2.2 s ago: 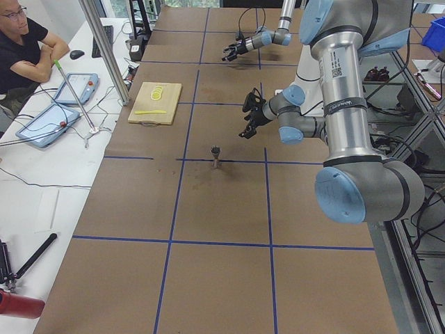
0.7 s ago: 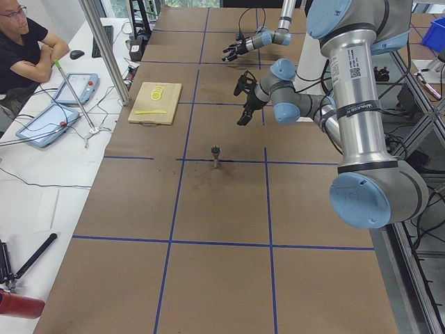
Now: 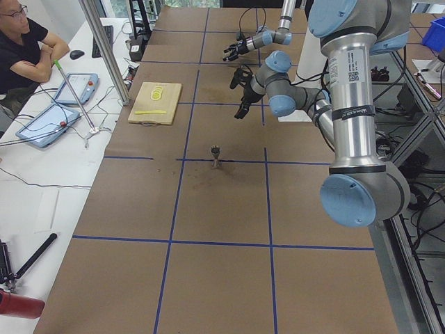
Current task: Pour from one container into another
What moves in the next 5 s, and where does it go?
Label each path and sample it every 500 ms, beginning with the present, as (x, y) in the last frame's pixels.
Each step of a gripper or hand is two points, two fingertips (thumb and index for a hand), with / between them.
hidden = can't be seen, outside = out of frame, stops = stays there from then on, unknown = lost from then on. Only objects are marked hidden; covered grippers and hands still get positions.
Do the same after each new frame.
human hand on the left: (43, 46)/(48, 45) (39, 39)/(42, 36) (36, 32)/(36, 27) (33, 26)/(31, 20) (33, 26)/(31, 20) (33, 26)/(31, 20) (34, 27)/(33, 21) (35, 28)/(34, 23) (36, 30)/(36, 25) (36, 38)/(39, 35) (37, 46)/(41, 45)
robot's left gripper: (234, 110)/(240, 95) (233, 105)/(239, 91) (228, 103)/(235, 88) (212, 96)/(221, 84) (195, 97)/(207, 87) (157, 117)/(173, 108) (136, 162)/(154, 148) (141, 200)/(156, 179) (166, 232)/(177, 208) (174, 239)/(183, 215) (174, 240)/(183, 215)
robot's right gripper: (225, 61)/(226, 54) (232, 58)/(231, 51) (240, 52)/(238, 45) (245, 45)/(244, 39) (240, 33)/(238, 28) (230, 19)/(228, 13) (219, 6)/outside outside (215, 2)/outside (215, 8)/(214, 2) (216, 7)/(216, 3)

